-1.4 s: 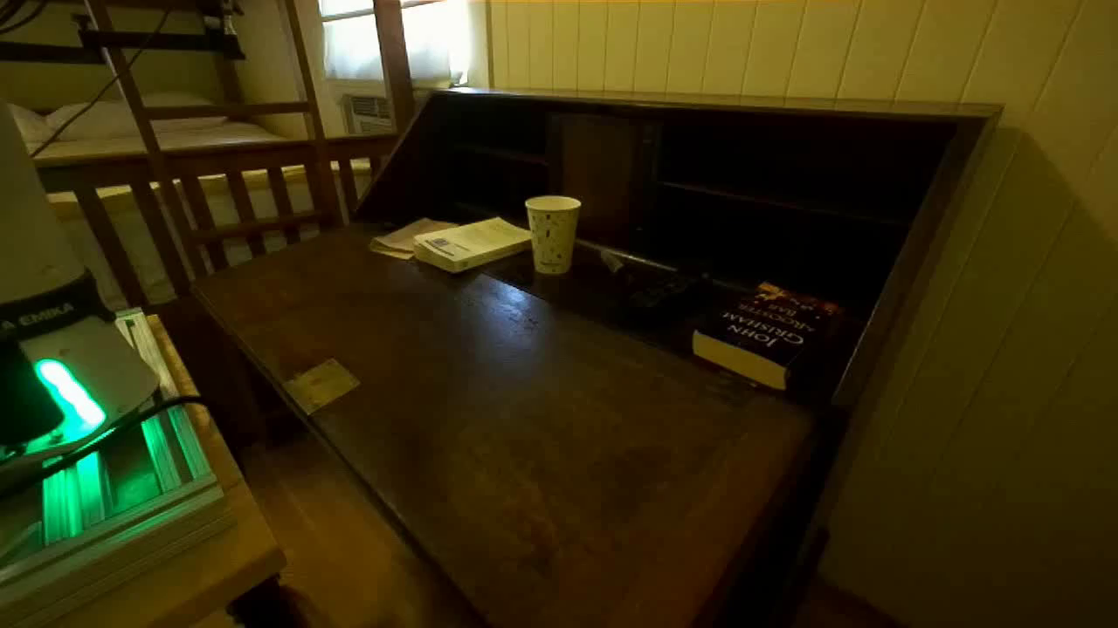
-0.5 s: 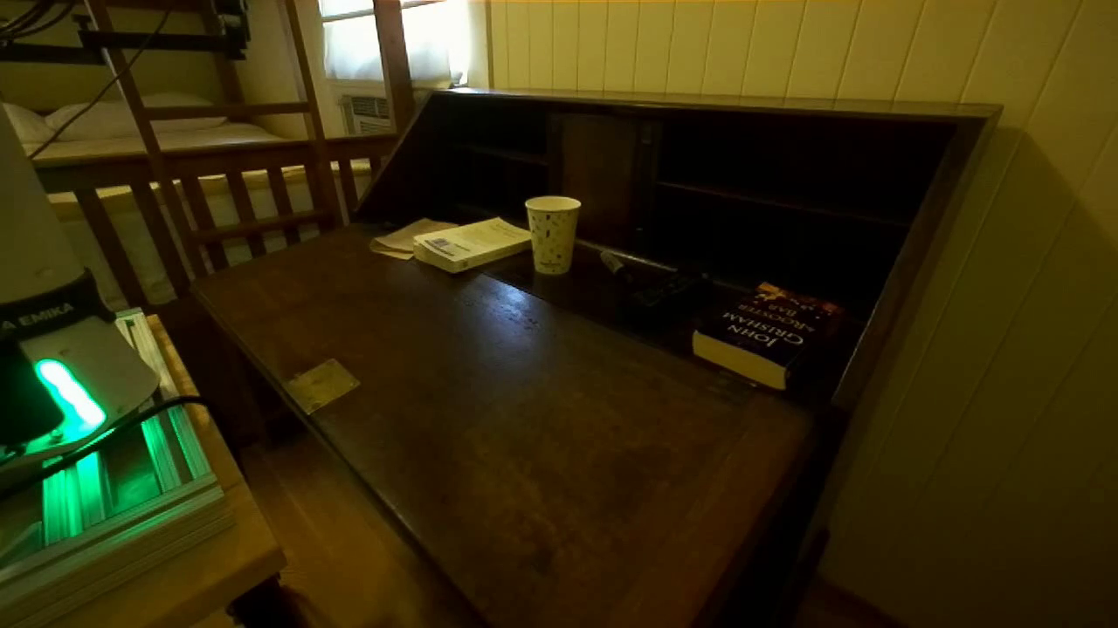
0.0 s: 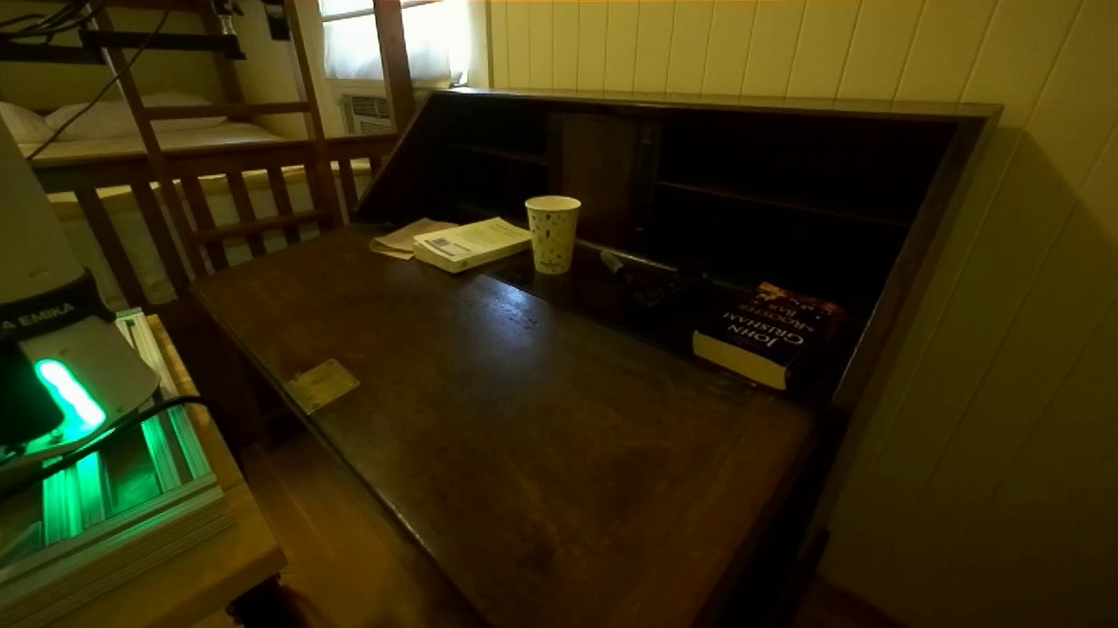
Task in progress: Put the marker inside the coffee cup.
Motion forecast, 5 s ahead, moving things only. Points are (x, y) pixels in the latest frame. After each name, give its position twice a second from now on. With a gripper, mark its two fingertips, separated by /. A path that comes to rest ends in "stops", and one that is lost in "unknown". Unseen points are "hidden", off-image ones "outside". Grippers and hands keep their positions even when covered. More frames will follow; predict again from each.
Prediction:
gripper: (285, 38)/(286, 30) (297, 41)/(287, 34) (313, 39)/(301, 32) (367, 44)/(345, 30) (394, 81)/(373, 61) (397, 90)/(378, 70) (451, 95)/(440, 75) (516, 114)/(520, 90) (556, 147)/(570, 122) (564, 152)/(582, 127) (575, 188)/(606, 164)

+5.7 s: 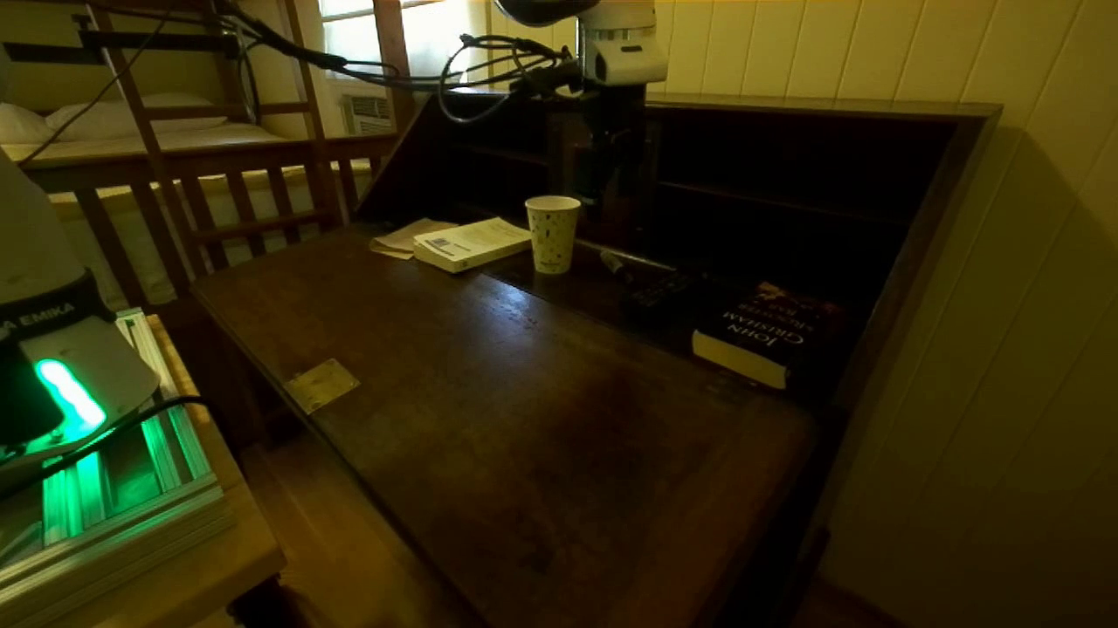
grey marker with black cap: (617, 269) (617, 269) (617, 269) (617, 269) (617, 269) (607, 271) (598, 273) (604, 270) (613, 250) (611, 207) (590, 171)
patterned paper coffee cup: (552, 235) (552, 235) (552, 235) (552, 235) (552, 235) (546, 235) (534, 236) (524, 238) stops
gripper: (594, 222)/(624, 200) (604, 242)/(633, 220) (611, 255)/(637, 234) (614, 269)/(637, 247) (614, 286)/(633, 263) (620, 293)/(631, 279) (626, 288)/(630, 283) (634, 288)/(637, 283) (652, 265)/(655, 260) (659, 208)/(660, 203) (632, 163)/(632, 158)

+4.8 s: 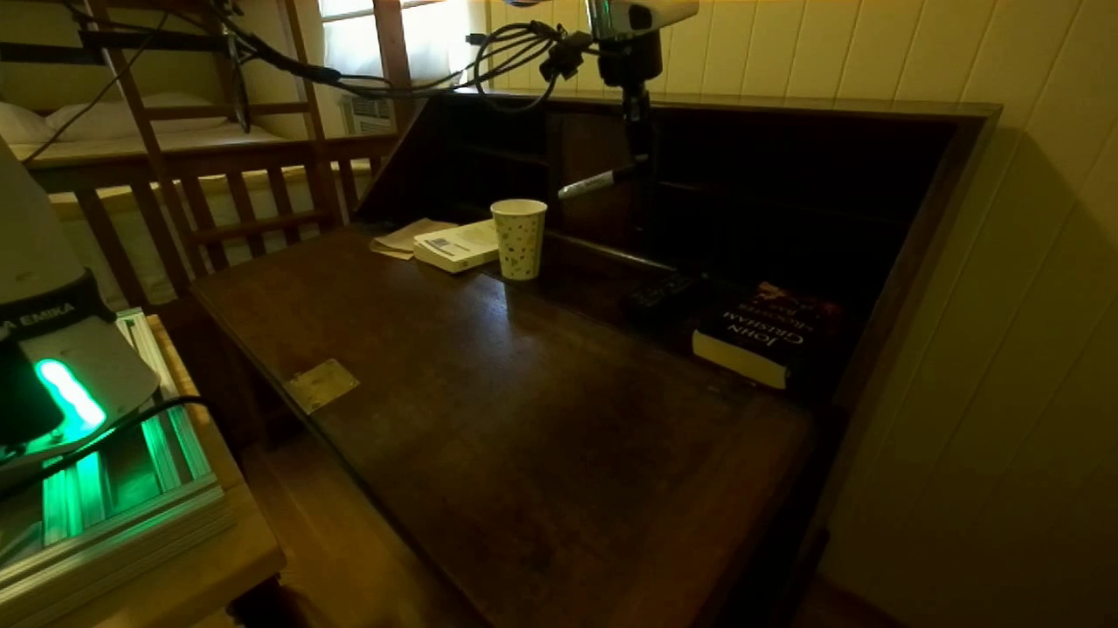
grey marker with black cap: (601, 180) (576, 161) (555, 162) (543, 174) (539, 178) (532, 181) (535, 181) (531, 203) (529, 207) (530, 218) (534, 233)
gripper: (644, 177)/(644, 172) (616, 150)/(615, 145) (592, 144)/(589, 139) (579, 149)/(575, 145) (568, 156)/(563, 152) (558, 153)/(553, 149) (560, 152)/(555, 148) (559, 177)/(556, 172) (554, 176)/(551, 171) (552, 184)/(550, 178) (552, 190)/(547, 175)

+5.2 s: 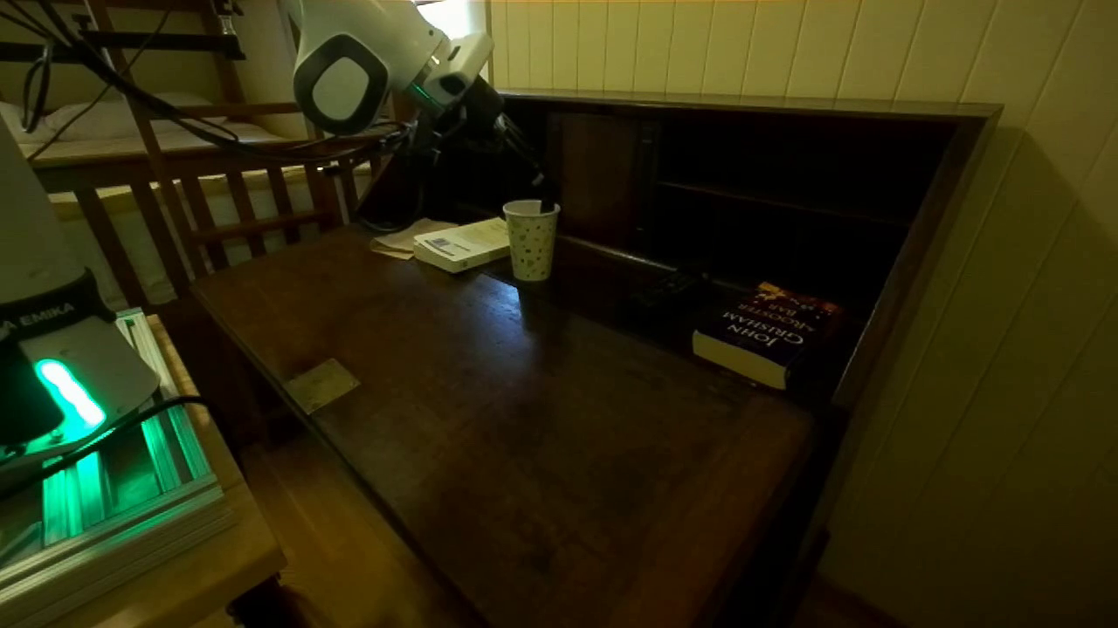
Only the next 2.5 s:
gripper: (552, 189)/(544, 170) (553, 181)/(544, 156) (546, 175)/(537, 149) (542, 181)/(533, 156) (529, 158)/(515, 135) (528, 153)/(506, 136)

